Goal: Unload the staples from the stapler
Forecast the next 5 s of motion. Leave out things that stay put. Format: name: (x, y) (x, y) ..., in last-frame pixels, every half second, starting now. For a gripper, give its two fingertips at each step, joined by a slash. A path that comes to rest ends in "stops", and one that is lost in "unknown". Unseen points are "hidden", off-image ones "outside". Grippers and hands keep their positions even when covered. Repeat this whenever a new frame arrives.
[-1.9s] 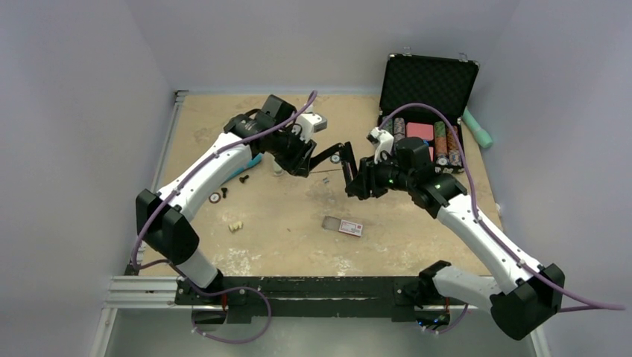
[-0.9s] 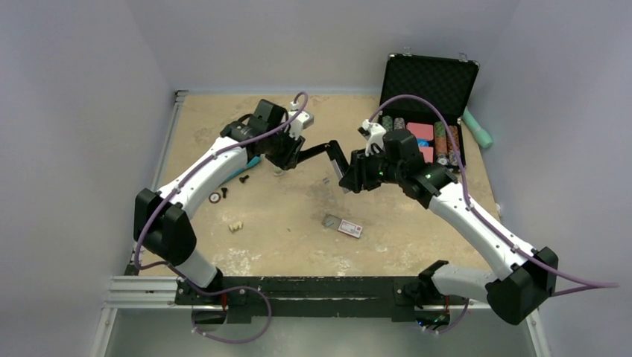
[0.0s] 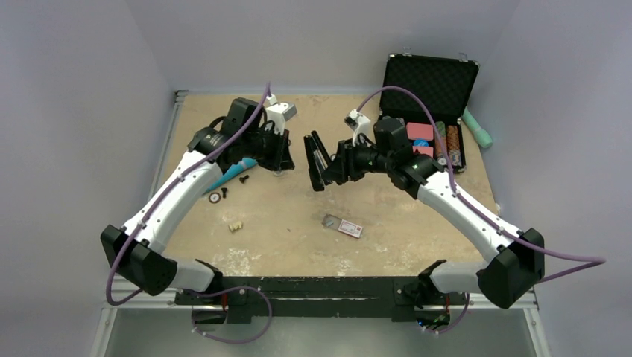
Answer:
black stapler: (317, 161) (309, 156) (306, 147) (305, 139) (306, 137) (303, 137) (290, 143) (274, 166) (274, 191) (271, 200) (269, 204)
robot's left gripper: (294, 166)/(294, 166) (292, 166)/(299, 168) (273, 145)/(296, 156) (288, 134)/(304, 143) (307, 135)/(316, 140) (311, 136)/(315, 138) (290, 144)/(296, 144) (271, 172)/(278, 172) (271, 199)/(278, 199) (268, 202)/(275, 202) (257, 203)/(282, 201)
robot's right gripper: (323, 174)/(330, 171) (315, 171)/(321, 168) (311, 165)/(314, 161) (312, 157)/(312, 152) (312, 157)/(312, 152) (312, 156)/(311, 151) (316, 150)/(321, 143) (330, 148)/(341, 143) (336, 159)/(348, 157) (337, 161)/(350, 160) (329, 164)/(350, 161)

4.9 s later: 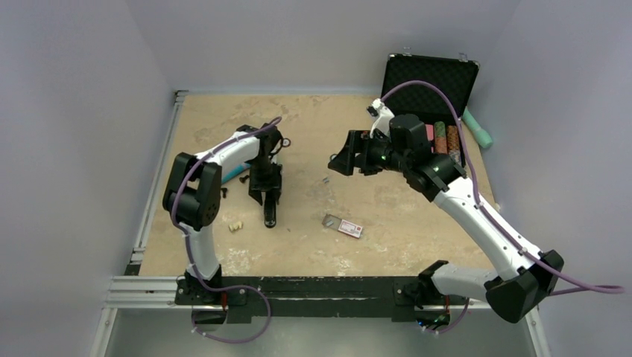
robot's left gripper: (263, 204)/(278, 203) (254, 189)/(280, 187) (247, 196)/(274, 193) (228, 226)/(256, 224) (227, 226)/(255, 226) (231, 225)/(258, 225) (226, 224)/(253, 223) stops
robot's right gripper: (330, 164)/(350, 162) (330, 161)/(352, 158) (342, 177)/(362, 176) (347, 186)/(370, 185) (335, 175)/(361, 170) (327, 177)/(347, 168) (322, 175)/(337, 167) (319, 181)/(331, 175) (320, 182)/(329, 176) stops

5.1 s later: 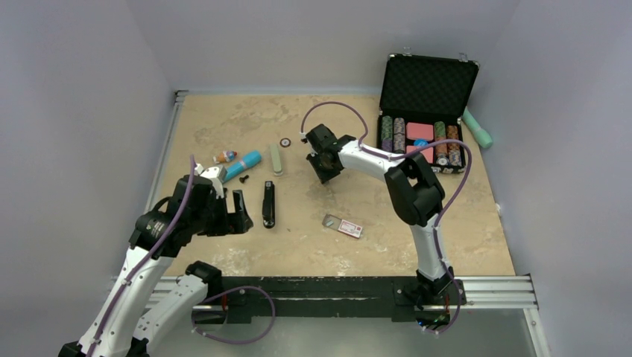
robot's right gripper: (323, 181)/(327, 179) (321, 177)/(324, 175) (326, 175)/(330, 173) (341, 205)/(345, 204) (339, 222)/(342, 221) (336, 220)/(339, 218) (335, 223)/(339, 221) (335, 225)/(339, 223) (330, 221)/(338, 217) (337, 196)/(351, 193) (364, 200)/(374, 201)

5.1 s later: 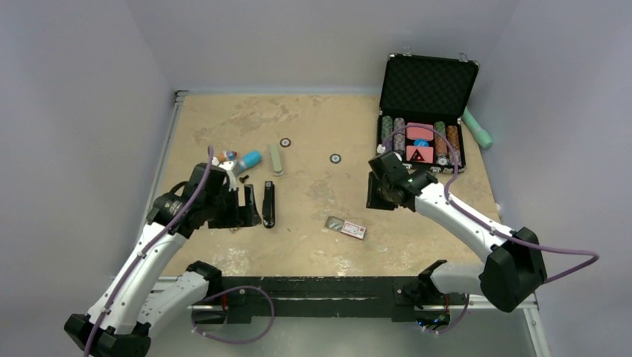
robot's left gripper: (235, 222)/(260, 220) (274, 213)/(290, 215) (300, 214)/(301, 214) (310, 220)/(310, 220) (318, 224)/(318, 224) (321, 225)/(321, 225) (322, 227)/(322, 227) (321, 227)/(321, 227) (316, 225)/(316, 225) (306, 226)/(306, 226) (315, 224)/(315, 224)
robot's right gripper: (368, 205)/(375, 206) (374, 230)/(376, 230) (371, 235)/(371, 235) (369, 235)/(369, 235) (366, 233)/(366, 233) (362, 229)/(362, 229) (357, 226)/(357, 226) (352, 223)/(352, 223) stops

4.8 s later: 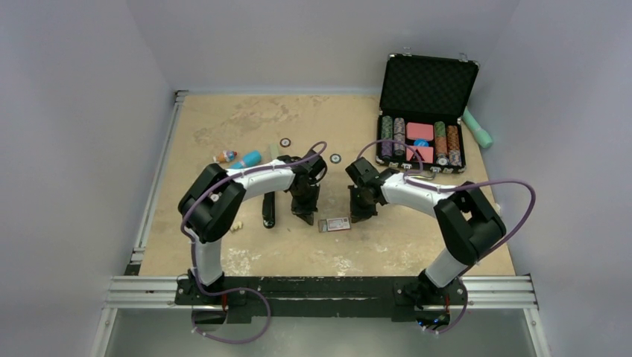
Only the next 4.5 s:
robot's left gripper: (312, 223)/(312, 223) (316, 224)/(316, 224) (318, 224)/(318, 224) (319, 224)/(319, 224) (315, 227)/(315, 227) (297, 208)/(312, 209) (259, 189)/(290, 194) (232, 188)/(262, 197) (229, 196)/(259, 204) (231, 197)/(260, 204)
robot's right gripper: (354, 220)/(354, 220) (352, 218)/(352, 218) (346, 218)/(346, 218) (343, 219)/(343, 219) (339, 222)/(339, 222) (331, 203)/(340, 202) (321, 166)/(346, 161) (343, 147)/(371, 140) (367, 160)/(392, 157) (361, 185)/(382, 182)

